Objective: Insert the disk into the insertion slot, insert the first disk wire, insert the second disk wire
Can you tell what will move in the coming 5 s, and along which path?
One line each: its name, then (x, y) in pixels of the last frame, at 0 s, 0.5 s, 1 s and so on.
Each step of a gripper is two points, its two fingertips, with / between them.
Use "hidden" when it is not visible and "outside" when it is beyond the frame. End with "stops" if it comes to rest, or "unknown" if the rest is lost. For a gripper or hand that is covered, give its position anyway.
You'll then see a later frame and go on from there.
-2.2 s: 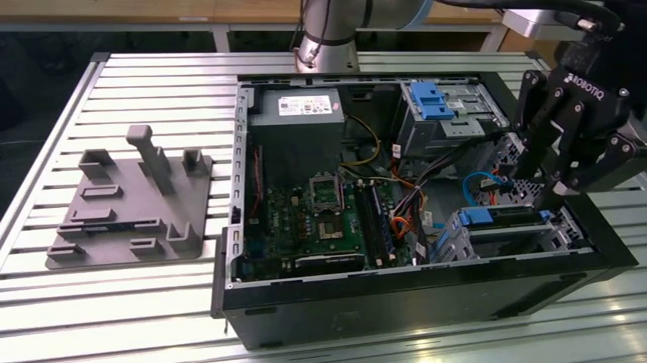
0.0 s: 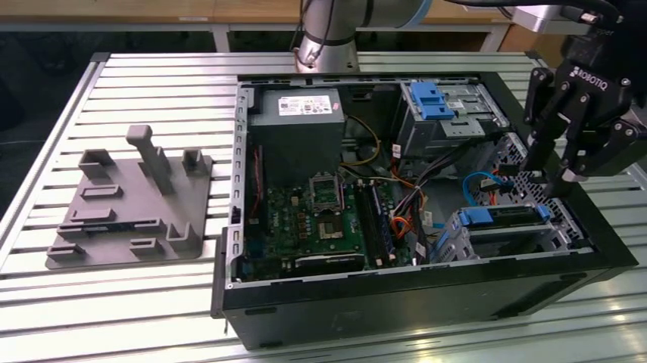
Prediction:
gripper: (529, 173)/(551, 197) (526, 171)/(546, 194) (519, 160)/(537, 182) (517, 162)/(536, 182) (514, 160)/(532, 180) (510, 155)/(527, 174) (507, 153)/(524, 171) (506, 155)/(524, 173) (508, 157)/(525, 175) (503, 156)/(519, 172) (501, 157)/(516, 172)

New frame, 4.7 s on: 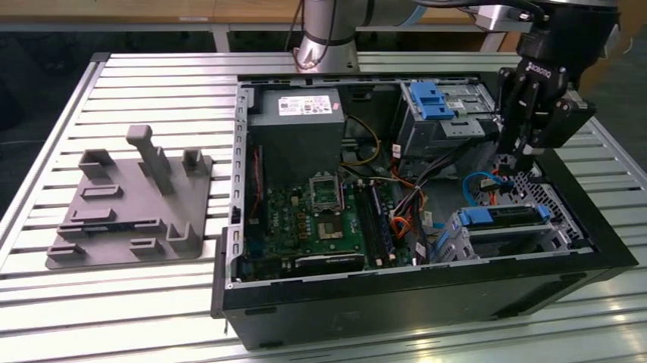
gripper: (501, 156)/(517, 172) (502, 160)/(515, 172) (503, 162)/(516, 174) (504, 164)/(517, 175) (504, 166)/(518, 177) (504, 167)/(517, 178) (505, 169)/(515, 176) stops

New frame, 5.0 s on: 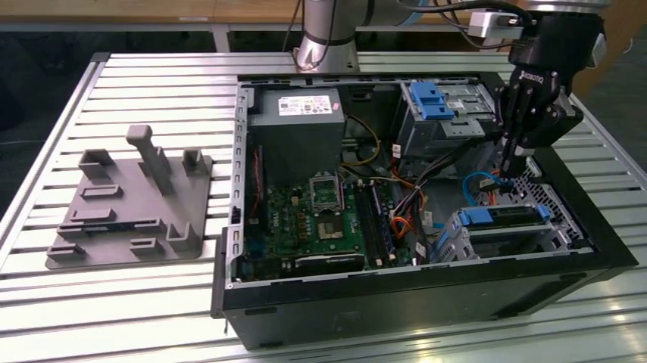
black disk power connector with colored wires: (506, 171) (507, 171) (508, 171) (509, 171) (510, 171) (510, 172) (513, 174) (515, 177) (516, 180) (517, 183) (517, 187)
gripper: (507, 172)/(510, 174) (507, 172)/(510, 174) (509, 172)/(511, 174) (512, 172)/(514, 174) (510, 172)/(512, 174) (512, 171)/(515, 173) (515, 174)/(518, 177) (517, 179)/(519, 182) (517, 182)/(519, 184) (517, 184)/(519, 187) (518, 188)/(521, 191)

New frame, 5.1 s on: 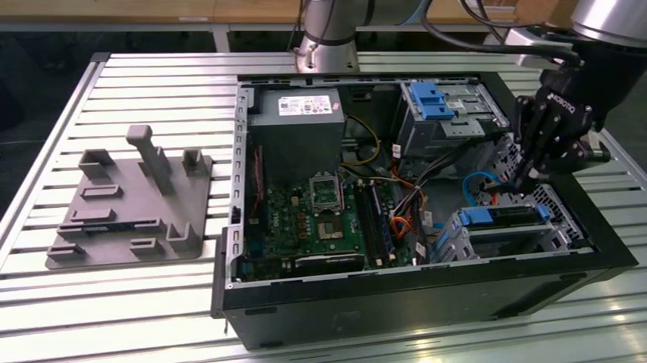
black disk power connector with colored wires: (518, 188) (517, 188) (518, 191) (519, 195) stops
gripper: (519, 189)/(521, 192) (518, 189)/(520, 192) (520, 193)/(523, 197) (522, 196)/(524, 200) (524, 199)/(526, 203) (522, 198)/(524, 202) (523, 202)/(525, 206) (523, 202)/(525, 206) (522, 201)/(524, 205) (520, 196)/(522, 200) (520, 196)/(522, 200)

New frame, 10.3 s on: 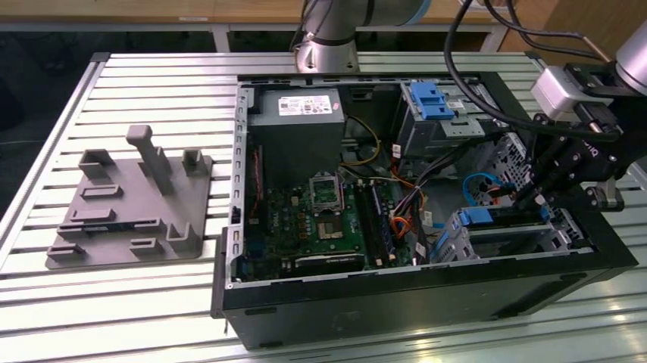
gripper: (522, 206)/(524, 210) (522, 206)/(524, 211) (521, 207)/(523, 212) (520, 208)/(522, 213) (520, 209)/(522, 214) (523, 188)/(535, 210) (524, 182)/(538, 208) (524, 182)/(539, 209) (524, 182)/(539, 209) (525, 181)/(540, 208) (525, 170)/(540, 196)

